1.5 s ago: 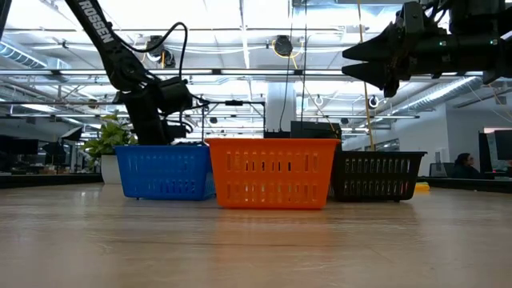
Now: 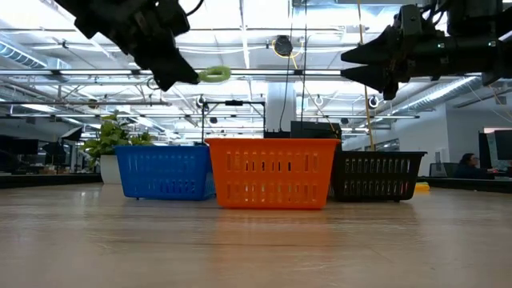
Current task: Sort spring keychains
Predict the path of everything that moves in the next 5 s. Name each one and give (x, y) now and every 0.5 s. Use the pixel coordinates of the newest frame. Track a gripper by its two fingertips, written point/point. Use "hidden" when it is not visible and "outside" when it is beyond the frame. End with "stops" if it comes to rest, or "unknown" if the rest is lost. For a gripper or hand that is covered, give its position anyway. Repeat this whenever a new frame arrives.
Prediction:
green spring keychain: (214, 74) (215, 65) (215, 55) (216, 50) (216, 50) (216, 50) (217, 44) (220, 39) (245, 47) (284, 62) (322, 77)
robot's left gripper: (197, 79)/(196, 79) (200, 62)/(199, 60) (198, 54)/(197, 52) (198, 55)/(198, 53) (199, 56)/(198, 53) (199, 56)/(198, 53) (199, 56)/(198, 52) (208, 47)/(204, 35) (215, 48)/(205, 21) (216, 53)/(208, 26) (216, 53)/(208, 26)
robot's right gripper: (339, 59)/(340, 74) (281, 66)/(285, 73) (227, 54)/(233, 56) (222, 53)/(228, 55) (223, 47)/(226, 49) (223, 47)/(223, 47) (226, 33)/(226, 33) (233, 28)/(233, 28) (238, 36)/(238, 36) (290, 26)/(290, 26) (329, 62)/(329, 62)

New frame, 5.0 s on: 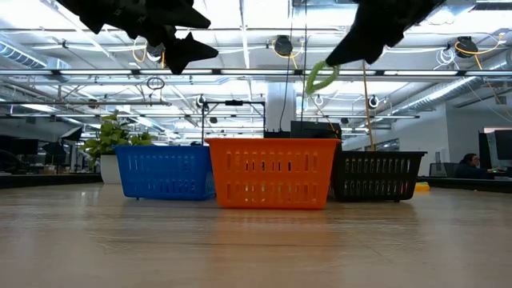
green spring keychain: (322, 77) (329, 86) (335, 95) (341, 105) (344, 111) (348, 117) (348, 121) (346, 125) hidden hidden hidden
robot's right gripper: (329, 62)/(329, 62) (344, 83)/(344, 83) (346, 89)/(346, 89) (345, 90)/(345, 90) (348, 92)/(348, 92) (349, 96)/(349, 96) (349, 110)/(350, 110) (348, 109)/(349, 110) (348, 108)/(349, 111) (348, 107)/(350, 111) (311, 57)/(312, 62)

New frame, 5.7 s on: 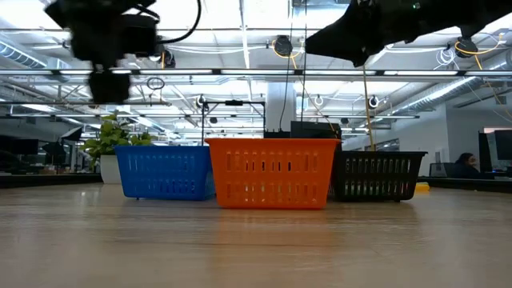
green spring keychain: hidden hidden hidden hidden hidden (2, 190) (45, 141) (99, 79) (152, 16) (210, 12) (256, 44)
robot's left gripper: (122, 103)/(116, 67) (15, 131)/outside outside outside outside outside outside (95, 62)/(93, 62) (171, 6)/(171, 6) (219, 4)/(219, 3) (268, 45)/(267, 45)
robot's right gripper: (305, 45)/(306, 50) (304, 49)/(305, 53) (304, 50)/(305, 54) (304, 50)/(305, 54) (304, 50)/(305, 54) (304, 50)/(305, 54) (303, 49)/(304, 54) (303, 49)/(304, 53) (303, 49)/(304, 53) (294, 38)/(295, 44) (281, 27)/(281, 43)

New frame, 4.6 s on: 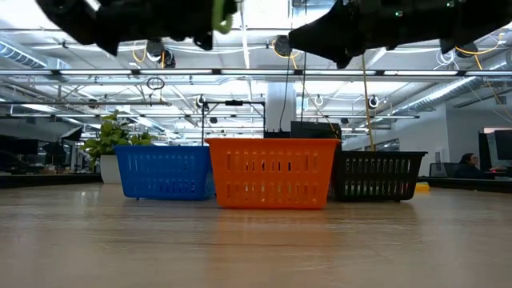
green spring keychain: (222, 14) (265, 51) (267, 42) (267, 39) (267, 39) (266, 38) (268, 38) (269, 37) (270, 45) (304, 53) (338, 74)
robot's left gripper: (233, 5)/(233, 5) (269, 42)/(269, 42) (272, 30)/(272, 30) (272, 31)/(271, 31) (271, 31)/(271, 31) (272, 30)/(272, 30) (272, 30)/(272, 29) (269, 38)/(272, 23) (243, 23)/(241, 3) (220, 45)/(220, 27) (218, 43)/(218, 26)
robot's right gripper: (288, 37)/(289, 43) (281, 27)/(281, 44) (275, 34)/(277, 50) (263, 23)/(264, 40) (263, 26)/(264, 40) (264, 33)/(264, 34) (264, 38)/(264, 38) (264, 40)/(264, 40) (265, 45)/(265, 45) (299, 40)/(299, 40) (343, 62)/(343, 62)

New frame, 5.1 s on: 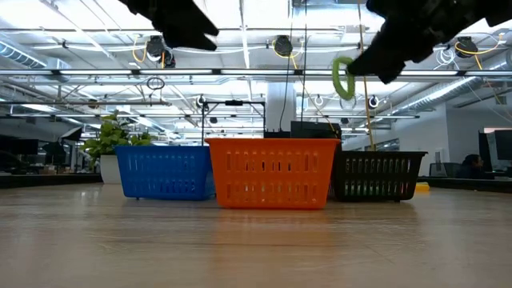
green spring keychain: (344, 79) (350, 92) (354, 102) (354, 102) (354, 102) hidden hidden hidden hidden hidden hidden
robot's left gripper: (216, 48)/(217, 33) (214, 55)/(216, 42) (209, 29)/(203, 10) (178, 38)/(174, 19) stops
robot's right gripper: (347, 71)/(347, 71) (354, 88)/(354, 88) (356, 94)/(356, 94) (356, 94)/(356, 94) (356, 94)/(356, 94) (357, 90)/(355, 98) (344, 100)/(347, 107) (402, 148)/(412, 148) (400, 168)/(410, 168) (398, 190)/(408, 190) (398, 178)/(408, 177)

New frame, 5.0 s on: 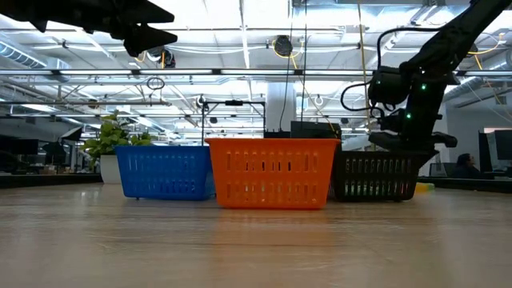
green spring keychain: (422, 186) (422, 186) (422, 186) (422, 186) (419, 186) (413, 185) hidden hidden hidden (307, 114) (303, 79)
robot's right gripper: (398, 178)/(408, 177) (412, 187)/(422, 185) (415, 193)/(423, 191) (419, 193)/(419, 193) (419, 193)/(419, 193) (409, 191)/(410, 191) (388, 185)/(389, 185) (380, 187)/(381, 187) (351, 170)/(352, 171) (315, 125)/(315, 126) (302, 88)/(302, 89)

